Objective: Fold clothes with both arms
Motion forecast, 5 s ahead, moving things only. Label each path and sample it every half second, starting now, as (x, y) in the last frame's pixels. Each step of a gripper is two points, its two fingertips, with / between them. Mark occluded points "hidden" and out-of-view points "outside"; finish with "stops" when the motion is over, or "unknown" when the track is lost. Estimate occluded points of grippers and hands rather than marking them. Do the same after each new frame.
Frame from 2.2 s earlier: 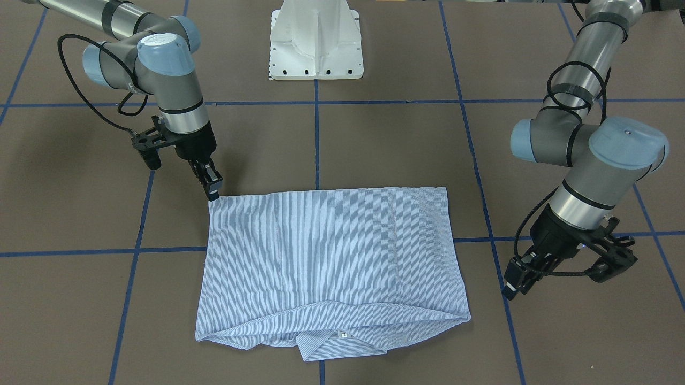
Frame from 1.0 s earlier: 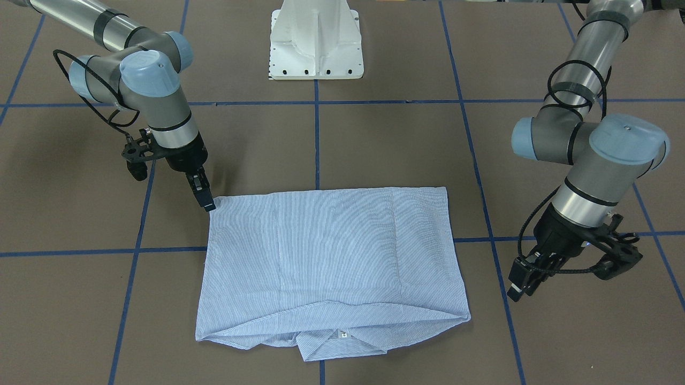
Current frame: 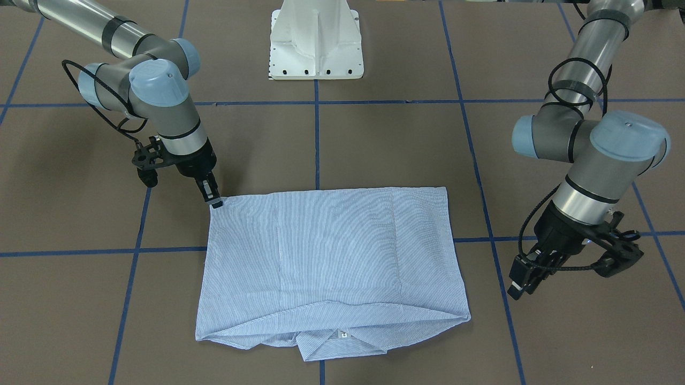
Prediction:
light blue striped shirt: (332, 268) (308, 240) (284, 211) (273, 186) (267, 161) (262, 143) stops
robot's left gripper: (525, 292)/(512, 297) (525, 292)/(512, 297) (524, 291)/(511, 296) (501, 279)/(487, 283) (436, 221)/(422, 224) (395, 158)/(381, 161) (388, 144)/(374, 147) (380, 140)/(365, 144) stops
robot's right gripper: (219, 207)/(217, 202) (219, 193)/(219, 193) (205, 122)/(205, 122) (222, 53)/(222, 53) (226, 30)/(216, 21) (227, 82)/(210, 59) (221, 149)/(204, 127) (211, 177)/(192, 155) stops

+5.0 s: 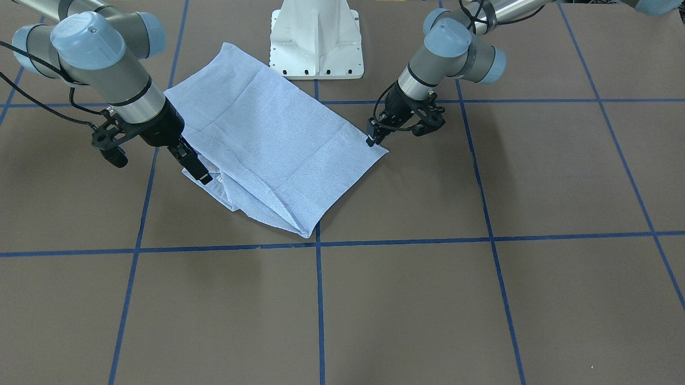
light blue striped shirt: (262, 143) (262, 143) (262, 143) (262, 143) (262, 143) (262, 143) (262, 143) (262, 143) (279, 162) (302, 186) (320, 206)
robot's left gripper: (375, 142)/(367, 144) (372, 143)/(372, 143) (377, 147)/(374, 147) (385, 146)/(372, 152) (382, 147)/(368, 153) (383, 147)/(369, 153) (385, 147)/(372, 153) (382, 149)/(375, 153) (383, 154)/(382, 154) (402, 208)/(402, 208) (412, 295)/(412, 295)

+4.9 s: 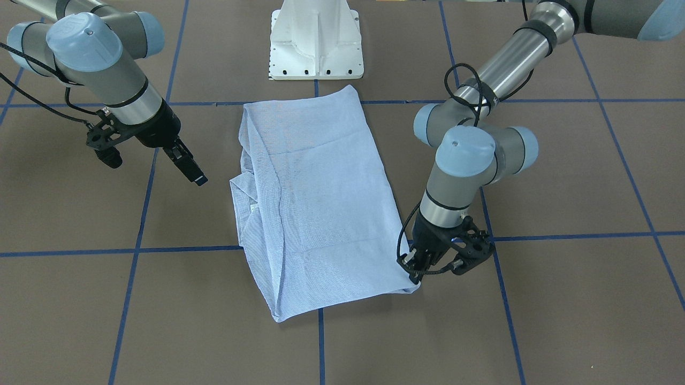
robot's left gripper: (414, 279)/(414, 279) (418, 304)/(403, 311) (431, 253)/(412, 258) (449, 225)/(430, 229) (452, 224)/(433, 228) (453, 224)/(434, 229) (453, 225)/(434, 230) (454, 225)/(435, 230) (453, 224)/(435, 229) (453, 223)/(435, 229) (438, 206)/(422, 212)
robot's right gripper: (203, 182)/(186, 158) (220, 178)/(201, 155) (251, 165)/(233, 144) (271, 150)/(257, 130) (281, 134)/(266, 114) (277, 134)/(261, 114) (275, 132)/(259, 112) (274, 132)/(262, 116) (271, 128)/(266, 121) (270, 122)/(270, 122) (269, 119)/(269, 119)

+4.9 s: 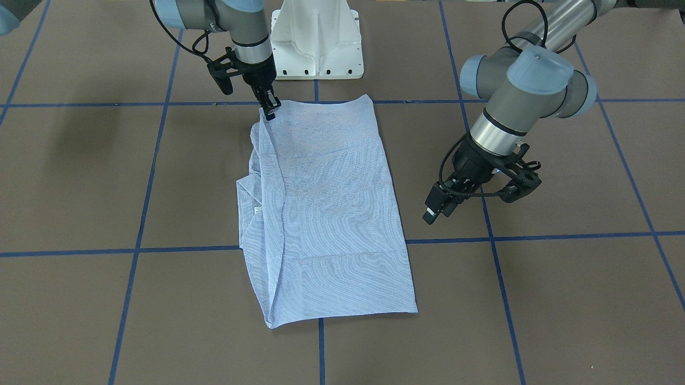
light blue striped shirt: (323, 214) (323, 214) (323, 214) (323, 214) (323, 213) (323, 213) (325, 221) (328, 252) (329, 260) (331, 269) (331, 270)
robot's left gripper: (444, 215)/(427, 222) (410, 163)/(395, 168) (382, 119)/(368, 124) (375, 107)/(361, 111) (367, 107)/(363, 108) (359, 96)/(359, 96) (373, 135)/(372, 135) (397, 210)/(396, 210) (398, 267)/(398, 267) (399, 300)/(399, 300) (408, 312)/(408, 312)
robot's right gripper: (271, 119)/(270, 119) (267, 119)/(267, 118) (268, 118)/(268, 118) (269, 118)/(268, 118) (269, 118)/(269, 117) (266, 120)/(266, 120) (256, 149)/(256, 149) (265, 218)/(265, 217) (270, 272)/(270, 272) (262, 299)/(262, 299) (261, 317)/(260, 315)

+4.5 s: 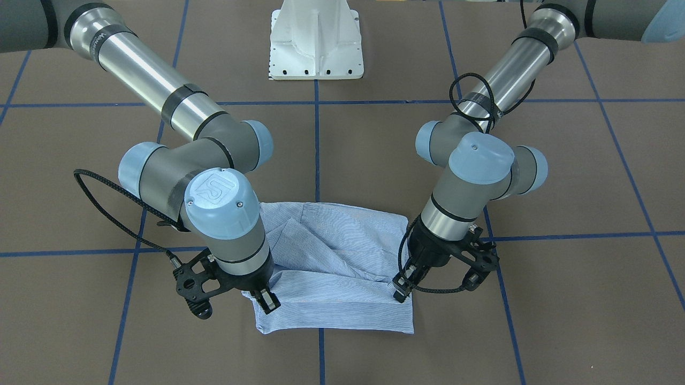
robot's left gripper: (399, 299)/(398, 299) (408, 312)/(408, 312) (432, 324)/(422, 331) (464, 315)/(447, 327) (490, 286)/(475, 296) (500, 283)/(486, 293) (500, 282)/(486, 292) stops
robot's right gripper: (263, 298)/(263, 298) (261, 316)/(260, 314) (267, 340)/(252, 318) (262, 335)/(235, 300) (289, 293)/(266, 263) (302, 281)/(287, 250) (313, 260)/(299, 231) (310, 261)/(299, 234) (307, 264)/(300, 243) (306, 262)/(303, 254) (308, 258)/(308, 258)

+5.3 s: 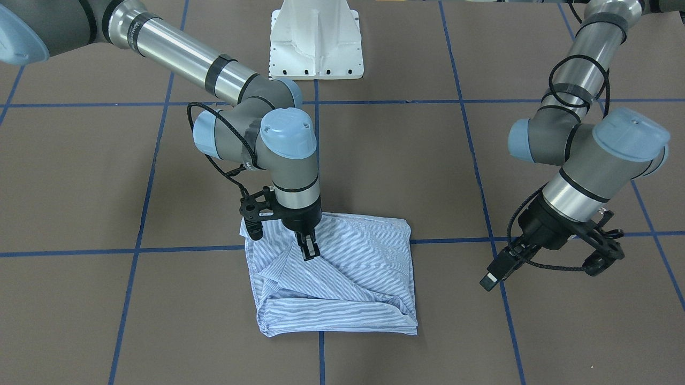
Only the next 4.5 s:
robot's right gripper: (308, 258)/(308, 258) (309, 267)/(308, 250) (300, 274)/(302, 244) (295, 273)/(298, 248) (297, 265)/(298, 253) (300, 256)/(300, 256) (302, 257)/(302, 256) (299, 267)/(300, 248) (295, 271)/(298, 243) (292, 275)/(295, 252)

